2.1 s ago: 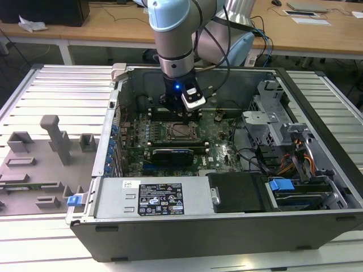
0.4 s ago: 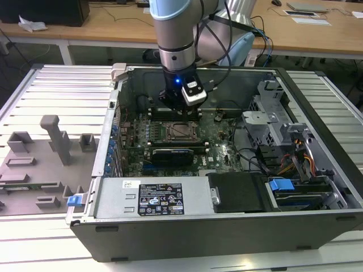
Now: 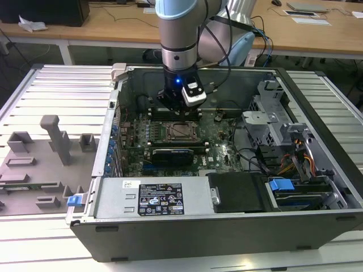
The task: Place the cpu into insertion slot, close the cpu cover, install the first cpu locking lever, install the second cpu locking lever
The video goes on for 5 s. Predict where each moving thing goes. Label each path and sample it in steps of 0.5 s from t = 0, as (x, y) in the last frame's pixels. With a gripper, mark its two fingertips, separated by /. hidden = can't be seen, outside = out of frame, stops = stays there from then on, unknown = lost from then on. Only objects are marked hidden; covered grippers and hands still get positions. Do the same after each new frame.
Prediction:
gripper: (184, 121)/(184, 121) (184, 123)/(183, 123) (184, 127)/(183, 127) (183, 129)/(183, 129) (183, 128)/(183, 128) (184, 126)/(183, 126) stops

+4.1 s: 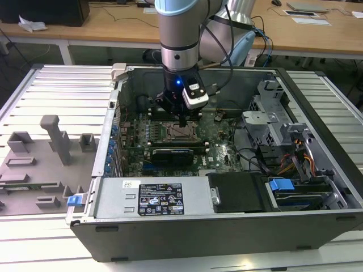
gripper: (184, 126)/(183, 126) (184, 123)/(184, 123) (184, 124)/(184, 124) (184, 125)/(184, 125) (184, 125)/(184, 125) (184, 125)/(184, 125) (184, 125)/(184, 125) (185, 127)/(184, 127) (185, 130)/(185, 130) (185, 132)/(185, 132) (184, 133)/(183, 133)

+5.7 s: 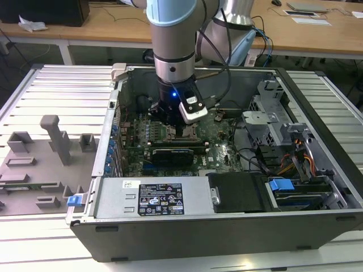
gripper: (181, 135)/(180, 135) (178, 136)/(178, 136) (176, 137)/(176, 137) (174, 138)/(174, 138) (172, 139)/(172, 139) (170, 140)/(170, 140) (169, 140)/(168, 140) (168, 141)/(168, 141) (167, 139)/(167, 139) (167, 137)/(167, 137) (167, 136)/(167, 136)

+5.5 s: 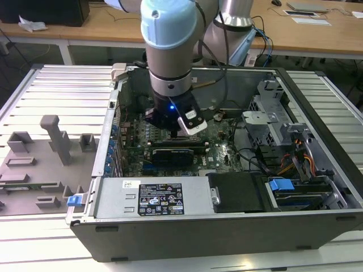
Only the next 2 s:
gripper: (176, 136)/(176, 136) (180, 133)/(180, 133) (185, 130)/(184, 130) stops

